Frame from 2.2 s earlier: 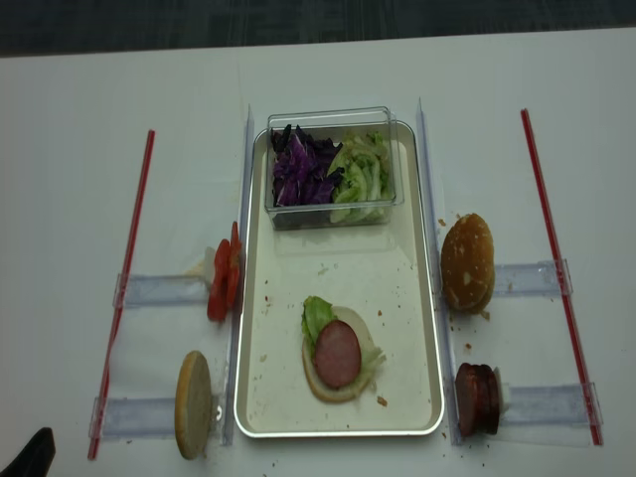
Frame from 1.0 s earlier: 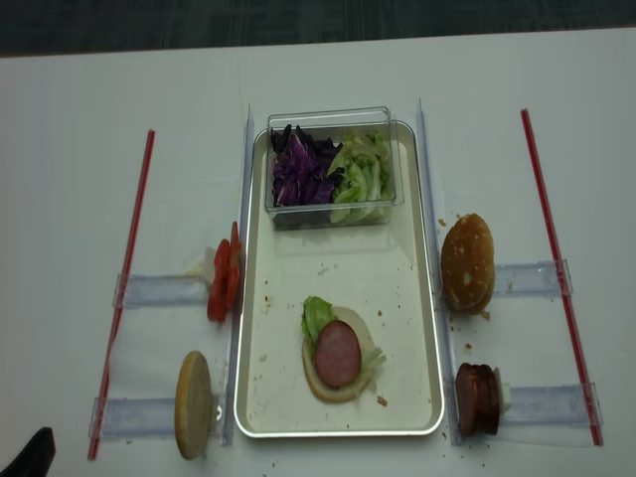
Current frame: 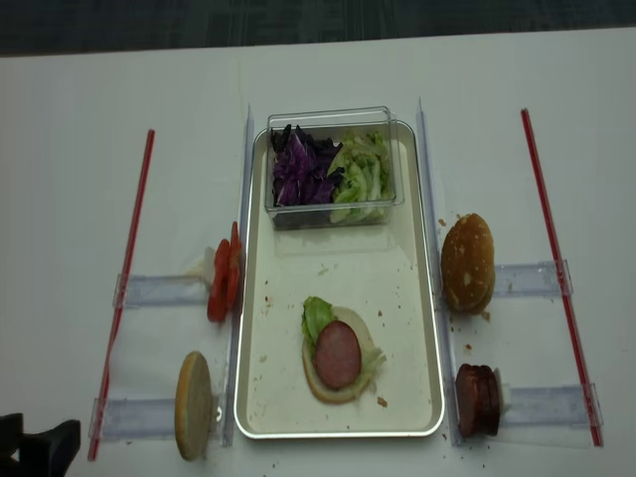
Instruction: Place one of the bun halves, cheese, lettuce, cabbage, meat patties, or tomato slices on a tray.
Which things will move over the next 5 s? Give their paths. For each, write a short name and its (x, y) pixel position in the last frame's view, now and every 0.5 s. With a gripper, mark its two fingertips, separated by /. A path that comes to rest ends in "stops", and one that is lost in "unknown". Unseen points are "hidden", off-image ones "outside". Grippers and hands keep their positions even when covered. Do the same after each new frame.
black robot gripper: (72, 421)/(78, 422) (91, 423)/(100, 424) (98, 391)/(108, 393) (108, 294)/(124, 295) (108, 214)/(147, 214) (121, 150)/(162, 149) (129, 128)/(167, 127) (148, 127)/(186, 128) (171, 130)/(211, 133) (221, 130)/(260, 135) (254, 133)/(292, 139)

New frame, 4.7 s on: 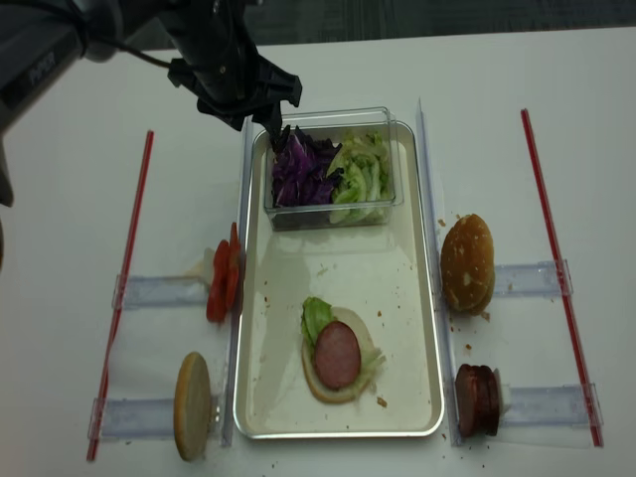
purple cabbage strip: (298, 164) (298, 164) (298, 164) (298, 164) (298, 166) (298, 167) (297, 167) (292, 146) (292, 137) (283, 150) (261, 188)
black robot gripper: (240, 130)/(277, 135) (262, 136)/(300, 143) (279, 154)/(316, 160) (285, 174)/(320, 179) (286, 178)/(316, 183) (289, 180)/(311, 183) (291, 177)/(304, 179) (287, 148)/(296, 150) (288, 138)/(297, 140) (277, 155)/(286, 157) (257, 191)/(266, 193)

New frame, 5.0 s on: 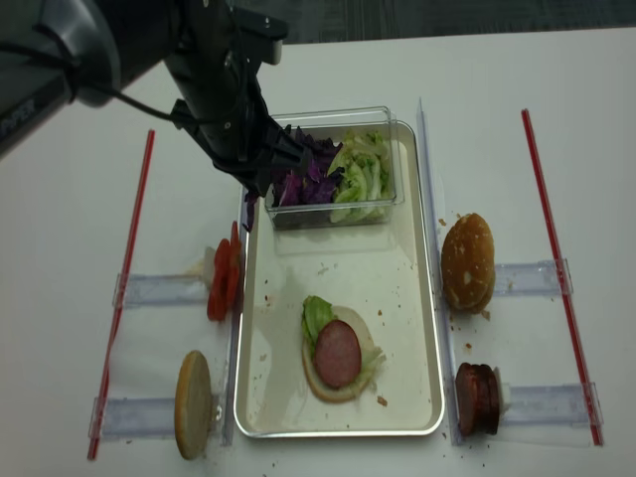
purple cabbage strip: (259, 191) (242, 265) (266, 292) (297, 297) (308, 306) (318, 316) (328, 325) (336, 333) (334, 338) stops
black robot gripper: (255, 194)/(264, 196) (237, 268)/(246, 271) (261, 297)/(270, 301) (286, 301)/(294, 307) (299, 309)/(307, 315) (311, 317)/(319, 324) (323, 326)/(331, 332) (332, 333)/(340, 339) (330, 340)/(338, 346) (327, 344)/(337, 351) (318, 342)/(344, 360)

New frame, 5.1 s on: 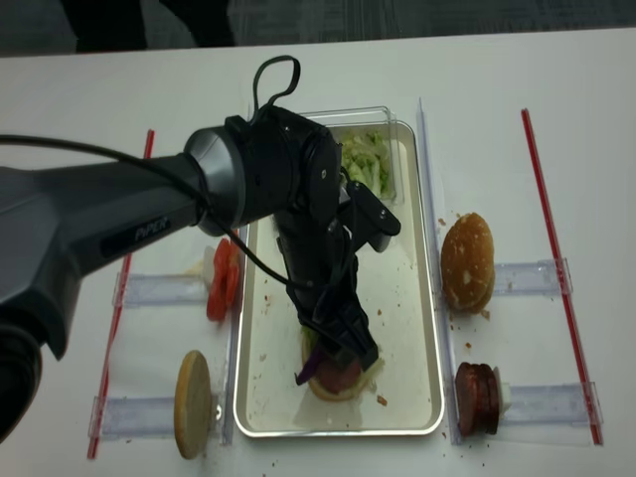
black robot gripper: (316, 341)/(345, 362) (327, 313)/(359, 347) (329, 278)/(362, 314) (316, 257)/(350, 291) (260, 207)/(300, 233) (175, 172)/(219, 185) (122, 165)/(169, 171) (78, 163)/(127, 163) (54, 220)/(106, 218) (43, 306)/(99, 305) (39, 393)/(101, 391)

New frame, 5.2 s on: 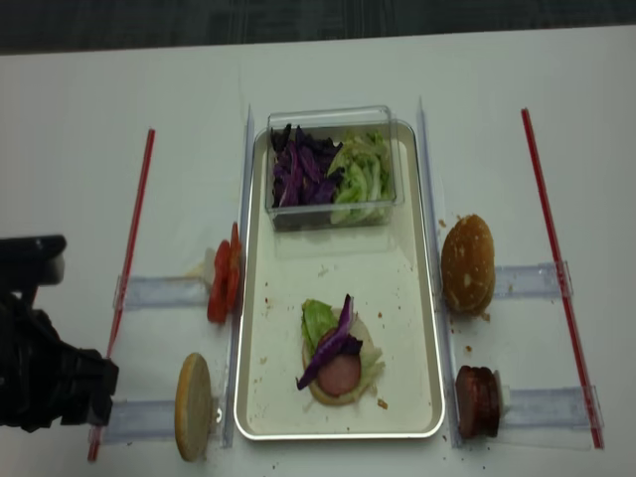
black robot gripper: (40, 427)/(103, 425) (43, 456)/(106, 450) (35, 455)/(99, 449) (26, 454)/(93, 449) (17, 453)/(84, 443) (6, 455)/(69, 424) (12, 441)/(51, 415) (29, 419)/(38, 418) (32, 420)/(39, 419) (37, 422)/(44, 422) (41, 422)/(48, 422)

